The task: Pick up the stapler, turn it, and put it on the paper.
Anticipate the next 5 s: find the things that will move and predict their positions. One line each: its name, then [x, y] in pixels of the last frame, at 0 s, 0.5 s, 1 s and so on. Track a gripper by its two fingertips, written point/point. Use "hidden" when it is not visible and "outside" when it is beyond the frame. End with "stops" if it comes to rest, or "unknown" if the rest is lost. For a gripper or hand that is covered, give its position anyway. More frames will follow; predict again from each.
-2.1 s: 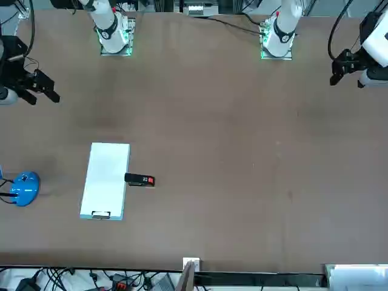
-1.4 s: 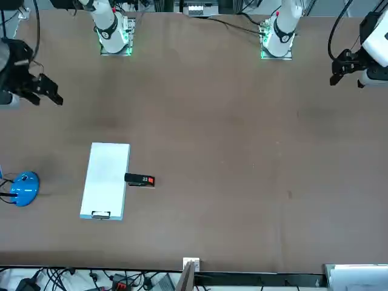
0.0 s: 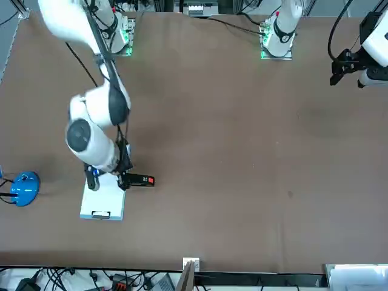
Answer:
black stapler: [140, 180] [140, 180] [140, 180] [140, 180] [140, 180] [140, 180] [139, 180] [130, 174] [118, 168] [103, 164] [99, 165]
left gripper: [124, 189]/[125, 172] [125, 196]/[129, 175] [127, 196]/[131, 175] [131, 195]/[134, 175] [132, 193]/[134, 175] [132, 192]/[134, 176] [131, 191]/[133, 176] [125, 184]/[122, 173] [116, 177]/[109, 170] [104, 169]/[95, 166] [103, 168]/[94, 167]

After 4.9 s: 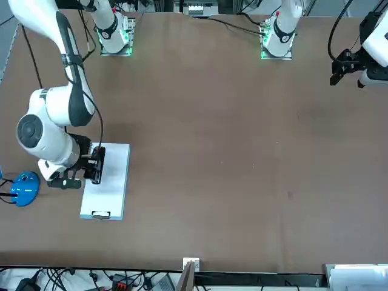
black stapler: [98, 165] [101, 167] [104, 169] [104, 169] [105, 172] stops
left gripper: [102, 168]/[93, 167] [105, 169]/[96, 168] [107, 170]/[98, 169] [108, 171]/[99, 170] [108, 173]/[99, 172] [109, 174]/[99, 173] [110, 175]/[100, 174] [111, 176]/[99, 174] [107, 179]/[94, 176] [89, 154]/[71, 152] [71, 129]/[49, 129]

